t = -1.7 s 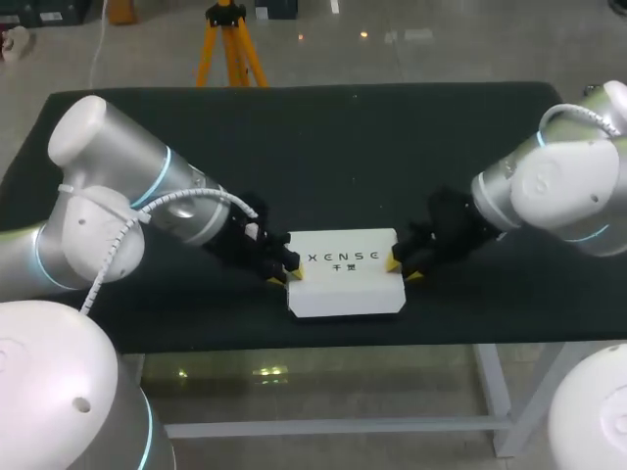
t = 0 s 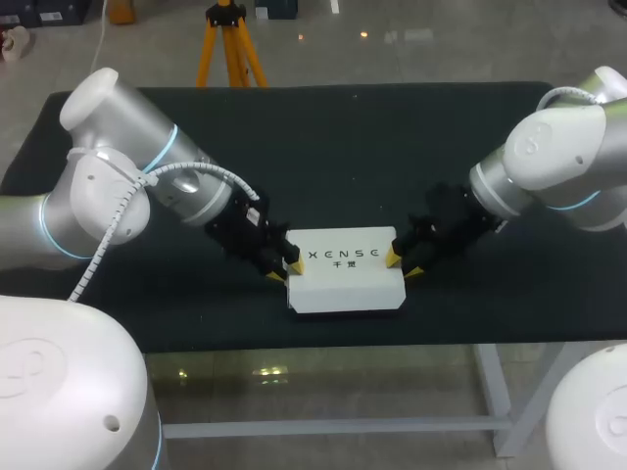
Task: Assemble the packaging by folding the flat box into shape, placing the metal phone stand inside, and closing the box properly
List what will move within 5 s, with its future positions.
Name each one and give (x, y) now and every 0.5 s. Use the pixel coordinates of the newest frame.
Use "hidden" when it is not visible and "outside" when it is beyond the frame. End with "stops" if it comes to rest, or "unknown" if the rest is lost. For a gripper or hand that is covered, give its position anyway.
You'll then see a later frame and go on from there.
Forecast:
white cardboard box: (345, 270) (346, 269) (346, 266) (346, 265) (346, 264) (346, 262) (346, 262) (346, 261) (346, 261) (347, 260) (346, 256)
robot's left gripper: (288, 269) (289, 267) (289, 262) (290, 260) (290, 257) (291, 250) (291, 250) (291, 250) (292, 245) (291, 242) (290, 233)
robot's right gripper: (402, 266) (401, 265) (401, 261) (401, 257) (401, 252) (400, 248) (400, 248) (401, 249) (400, 243) (401, 237) (400, 229)

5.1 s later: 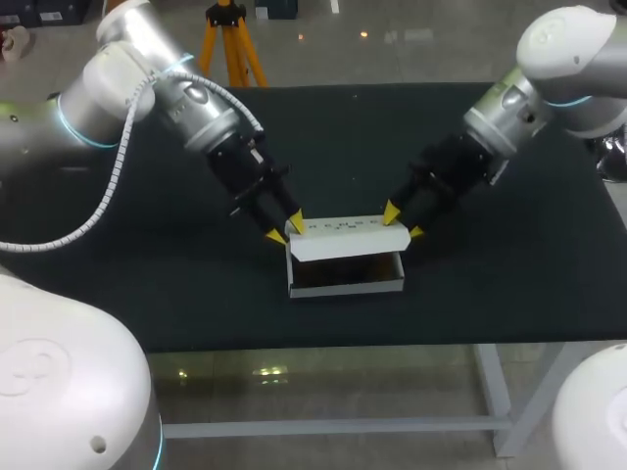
robot's left gripper: (290, 232) (290, 225) (288, 224) (288, 224) (290, 218) (290, 215) (292, 215) (289, 217) stops
robot's right gripper: (399, 228) (398, 222) (397, 219) (395, 220) (395, 217) (393, 214) (392, 212) (390, 215) stops

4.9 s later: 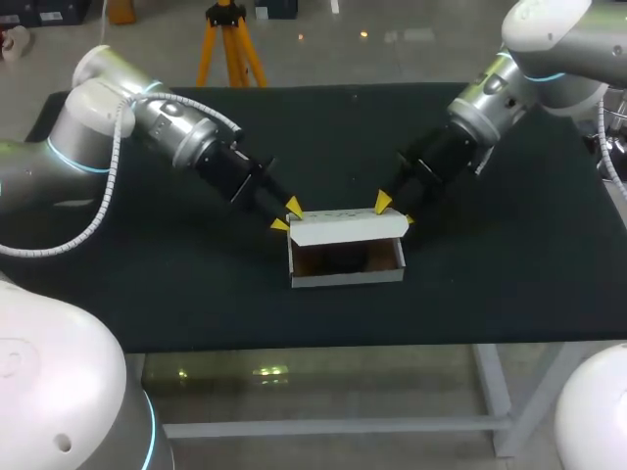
robot's left gripper: (291, 219) (291, 226) (288, 229) (282, 217) (292, 187) (307, 175) (314, 187) (323, 198) (328, 222) (327, 226) (321, 238)

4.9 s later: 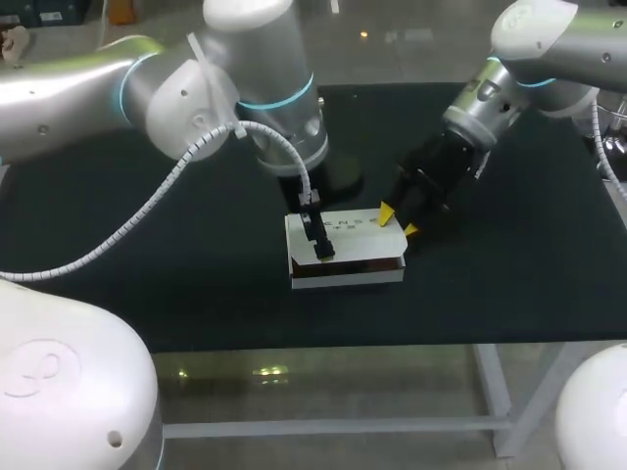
robot's left gripper: (321, 237) (324, 236) (326, 234) (326, 234) (329, 235) (330, 240) (331, 244) (332, 250) (332, 254) stops
robot's right gripper: (395, 228) (395, 228) (395, 228) (395, 228) (395, 228) (395, 228) (395, 229) (403, 229) (410, 224) (404, 225) (396, 241)

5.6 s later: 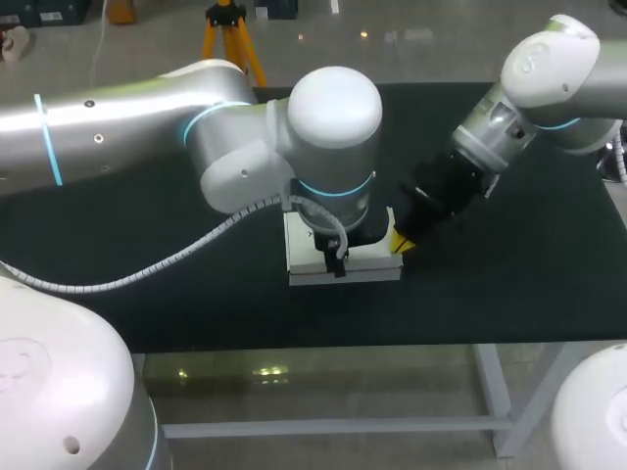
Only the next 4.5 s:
robot's left gripper: (332, 255) (331, 255) (306, 243) (301, 250) (301, 258) (308, 259) (305, 263) (314, 259) (320, 262) (324, 268)
robot's right gripper: (399, 248) (399, 249) (398, 250) (398, 251) (397, 256) (396, 248) (395, 257) (401, 224) (431, 187) (437, 183)

